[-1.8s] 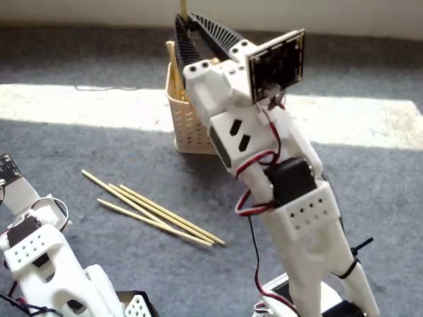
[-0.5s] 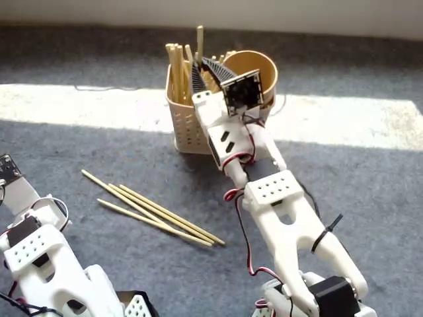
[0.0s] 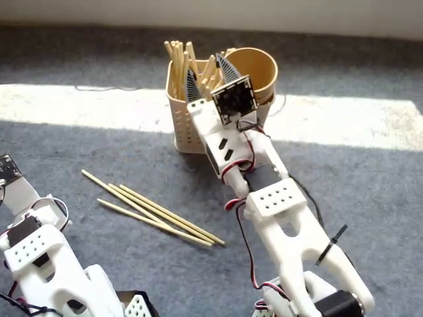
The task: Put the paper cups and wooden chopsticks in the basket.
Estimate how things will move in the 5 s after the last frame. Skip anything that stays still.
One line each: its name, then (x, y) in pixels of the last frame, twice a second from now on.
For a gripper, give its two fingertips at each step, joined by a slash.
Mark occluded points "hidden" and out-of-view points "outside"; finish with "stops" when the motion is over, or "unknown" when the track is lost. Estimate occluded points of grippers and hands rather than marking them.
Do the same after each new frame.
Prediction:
wooden chopstick: (172, 215) (172, 215) (172, 215) (172, 215) (172, 215) (173, 212) (175, 211) (177, 215) (182, 213) (175, 187) (168, 161)
wooden chopstick: (161, 213) (161, 213) (161, 213) (161, 213) (161, 213) (163, 211) (164, 209) (165, 211) (170, 207) (164, 177) (158, 147)
right gripper: (189, 68)/(217, 54) (173, 94)/(201, 75) (168, 135)/(193, 119) (159, 178)/(179, 162) (152, 207)/(167, 191) (156, 212)/(166, 199) (162, 211)/(166, 204) (161, 212)/(165, 205) (163, 206)/(168, 200) (156, 175)/(163, 170) (149, 144)/(158, 139)

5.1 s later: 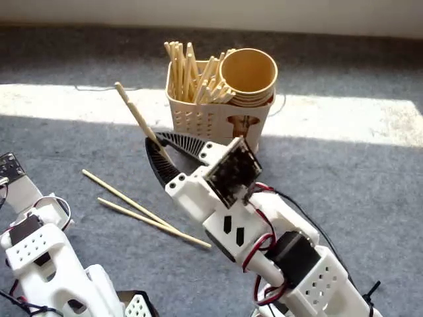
wooden chopstick: (167, 156) (183, 108) (188, 88) (194, 69) (194, 89) (193, 88) (192, 91) stops
wooden chopstick: (157, 141) (180, 92) (186, 75) (193, 58) (193, 79) (192, 78) (190, 89) stops
left gripper: (42, 221)/(52, 217) (42, 221)/(52, 217) (42, 221)/(52, 217) (42, 221)/(52, 217) (42, 221)/(52, 217) (42, 221)/(52, 217) (42, 221)/(52, 216) (42, 221)/(52, 216) (42, 221)/(52, 216) (42, 221)/(52, 216) (59, 200)/(74, 201)
right gripper: (148, 138)/(157, 133) (172, 84)/(185, 80) (180, 60)/(191, 57) (187, 36)/(197, 34) (188, 67)/(198, 64) (187, 65)/(197, 61) (184, 75)/(205, 62) (183, 88)/(188, 87) (187, 134)/(191, 132) (192, 193)/(197, 190) (245, 197)/(251, 195)

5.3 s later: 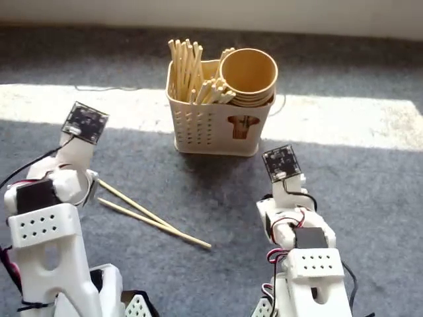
wooden chopstick: (131, 202) (131, 202) (131, 202) (131, 202) (126, 208) (118, 217) (109, 219) (106, 201) hidden hidden (137, 32)
wooden chopstick: (154, 223) (154, 223) (154, 223) (154, 223) (155, 222) (156, 220) (152, 214) hidden hidden hidden (124, 5)
left gripper: (69, 187)/(87, 192) (122, 197)/(130, 219) (148, 213)/(149, 240) (156, 213)/(156, 241) (159, 214)/(159, 236) (159, 215)/(159, 226) (154, 211)/(154, 217) (140, 190)/(142, 195) (121, 144)/(126, 148) (118, 74)/(125, 76) (119, 0)/(128, 0)
right gripper: (277, 199)/(284, 197) (286, 218)/(292, 217) (290, 225)/(297, 224) stops

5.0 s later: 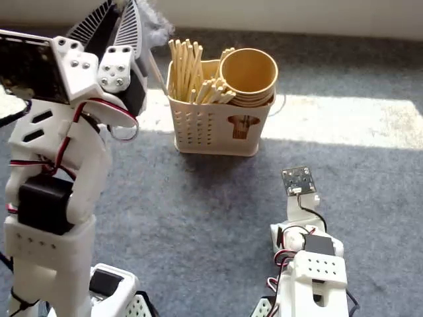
wooden chopstick: (192, 91) (192, 91) (192, 91) (195, 93) (198, 94) stops
wooden chopstick: (190, 89) (190, 89) (190, 89) (197, 88) stops
wooden chopstick: (137, 32) (158, 53) (179, 74) (179, 92) (178, 95) stops
wooden chopstick: (124, 5) (151, 24) (178, 43) (180, 73) (183, 89) stops
left gripper: (119, 0)/(128, 0) (146, 14)/(155, 15) (174, 28)/(182, 29) (174, 66)/(187, 68) (165, 92)/(197, 91) (146, 105)/(176, 108) (107, 121)/(134, 120) (82, 137)/(107, 133) (85, 164)/(108, 160) (97, 195)/(117, 192) (102, 211)/(118, 210)
right gripper: (290, 225)/(297, 224) (290, 225)/(297, 224) (290, 225)/(297, 224) (292, 225)/(299, 224) (293, 225)/(300, 224) (293, 225)/(300, 224) (293, 225)/(300, 224) (293, 225)/(300, 224) (296, 225)/(302, 225) stops

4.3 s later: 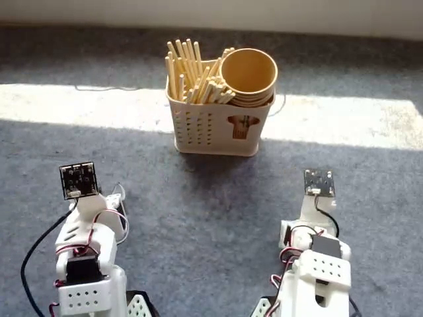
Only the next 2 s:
left gripper: (94, 188)/(116, 186) (100, 204)/(118, 203) (105, 220)/(119, 220) (106, 223)/(119, 223) (106, 223)/(119, 223)

